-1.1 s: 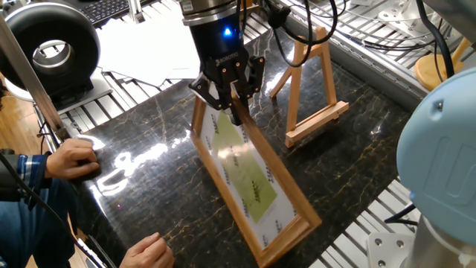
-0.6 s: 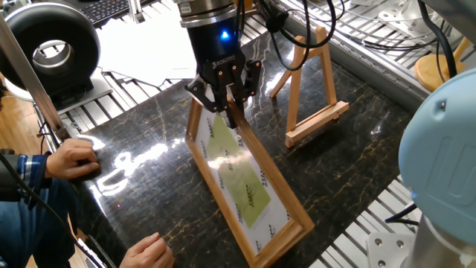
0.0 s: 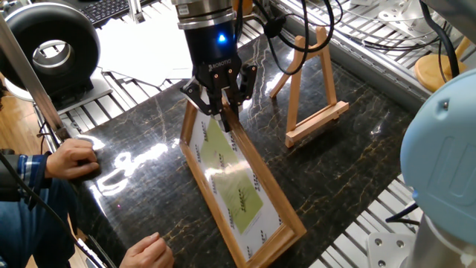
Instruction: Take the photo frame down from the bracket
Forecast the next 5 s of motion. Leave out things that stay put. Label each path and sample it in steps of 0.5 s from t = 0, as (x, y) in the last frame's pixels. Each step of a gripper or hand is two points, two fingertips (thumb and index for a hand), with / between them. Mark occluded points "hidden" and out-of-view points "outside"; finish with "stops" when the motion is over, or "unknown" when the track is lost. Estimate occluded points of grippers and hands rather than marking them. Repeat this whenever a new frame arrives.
wooden photo frame: (231, 179) (230, 182) (229, 184) (229, 189) (228, 195) (227, 199) (226, 202) (225, 206) (219, 209) stops
hand on the right: (158, 234)/(164, 242) (158, 234)/(164, 242) (158, 234)/(164, 242) (158, 234)/(164, 242) (158, 234)/(164, 242) (157, 234)/(164, 242) (157, 233)/(164, 241) (157, 233)/(164, 241) (153, 233)/(161, 242) (148, 235)/(156, 243) (148, 235)/(155, 243)
gripper: (228, 127)/(229, 127) (227, 130)/(227, 129) (227, 132)/(228, 132) (228, 136)/(228, 135) (228, 141)/(228, 141) (225, 146)/(226, 145) (222, 149)/(223, 149) (221, 151)/(223, 150) (214, 154)/(215, 154) (209, 157)/(218, 154) (204, 158)/(222, 151)

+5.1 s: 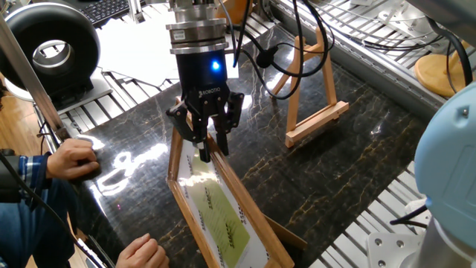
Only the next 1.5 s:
gripper: (203, 158)/(222, 152) (199, 158)/(224, 150) (184, 147)/(213, 139) (206, 105)/(216, 103)

